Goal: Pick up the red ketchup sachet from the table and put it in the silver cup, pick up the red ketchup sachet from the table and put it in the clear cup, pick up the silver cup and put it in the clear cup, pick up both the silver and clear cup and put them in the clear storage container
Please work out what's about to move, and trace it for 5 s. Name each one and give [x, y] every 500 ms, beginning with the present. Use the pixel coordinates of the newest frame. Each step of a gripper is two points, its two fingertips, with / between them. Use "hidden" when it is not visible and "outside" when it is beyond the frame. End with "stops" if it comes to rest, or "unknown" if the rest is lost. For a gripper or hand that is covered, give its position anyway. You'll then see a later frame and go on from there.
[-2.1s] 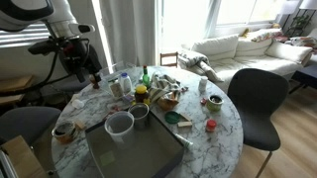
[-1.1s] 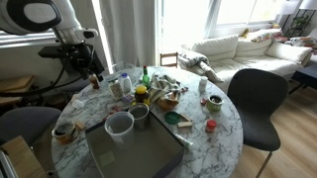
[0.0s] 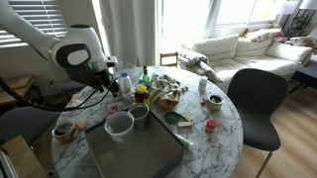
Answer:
red ketchup sachet: [114, 108] [114, 108] [114, 108] hidden hidden hidden [115, 102] [116, 97] [120, 93] [132, 100] [138, 107]
gripper: [115, 96]/[103, 92] [117, 108]/[104, 103] [121, 112]/[110, 108] [123, 112]/[115, 109] [121, 112]/[120, 111] [121, 111]/[121, 111] [117, 105]/[117, 105] [111, 98]/[110, 98] [117, 96]/[117, 96] [128, 104]/[128, 104] [138, 108]/[136, 107]

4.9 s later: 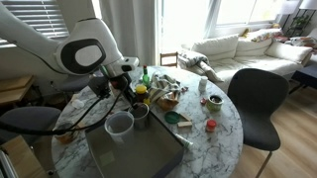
red ketchup sachet: [108, 116] [108, 116] [108, 116] [108, 116] [108, 116] [108, 116] [108, 116] [108, 113] [108, 105] [107, 104] [106, 107]
gripper: [136, 108]/[136, 108] [140, 101]/[133, 97] [121, 97]/[109, 91] [114, 107]/[101, 101] [113, 113]/[101, 108] [117, 114]/[107, 110] [117, 115]/[110, 112] [115, 113]/[115, 113] [116, 108]/[116, 107] [114, 97]/[113, 97] [118, 104]/[117, 104]

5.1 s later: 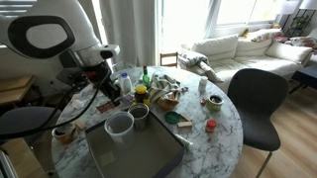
red ketchup sachet: [105, 107] [112, 122] [123, 138] [124, 140] [124, 140] [124, 140] [124, 140] [124, 140] [124, 140] [127, 138] [127, 136]
silver cup: [140, 116] [140, 116] [140, 116] [140, 116] [140, 116] [140, 116] [140, 116] [140, 116] [141, 117] [142, 106] [136, 98]
gripper: [118, 105]/[118, 105] [119, 114]/[118, 113] [125, 112]/[119, 109] [126, 109]/[117, 104] [136, 109]/[124, 102] [146, 114]/[134, 107] [147, 120]/[138, 114] [145, 119]/[141, 116] [144, 116]/[143, 115] [148, 104]/[147, 104] [141, 92]/[141, 92]

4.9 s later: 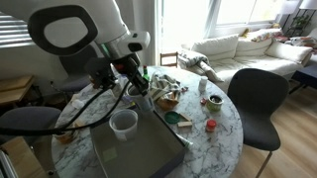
silver cup: [141, 98] [123, 98] [120, 112] [123, 120] [125, 127] [128, 130] [128, 131] [128, 131] [127, 128] [126, 125] [115, 100]
clear plastic cup: [125, 127] [125, 127] [125, 127] [125, 127] [126, 128] [128, 131] [128, 132] [128, 132] [127, 129] [126, 126] [116, 101]
gripper: [145, 95]/[144, 94] [126, 95]/[125, 94] [124, 110]/[123, 109] [127, 119]/[126, 119] [130, 126]/[129, 125] [136, 130]/[128, 122] [137, 125]/[126, 113] [140, 137]/[130, 125] [136, 139]/[132, 135] [134, 133]/[133, 132] [128, 107]/[127, 106]

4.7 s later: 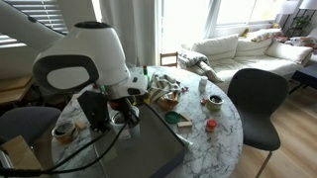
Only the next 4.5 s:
silver cup: [126, 123] [106, 79] [97, 55] [98, 52] [102, 53] [106, 58] [109, 64] [109, 70] [110, 74] [111, 75]
clear plastic cup: [126, 124] [107, 81] [97, 56] [98, 53] [102, 54] [106, 59] [109, 65] [109, 71] [110, 75] [111, 76]
gripper: [132, 128]/[132, 127] [119, 80]/[117, 79] [101, 48]/[100, 48] [108, 50]/[107, 50] [109, 50]/[108, 49] [114, 53]/[113, 53] [118, 64]/[117, 63] [117, 69]/[116, 68] [117, 73]/[116, 72] [121, 69]/[115, 67]

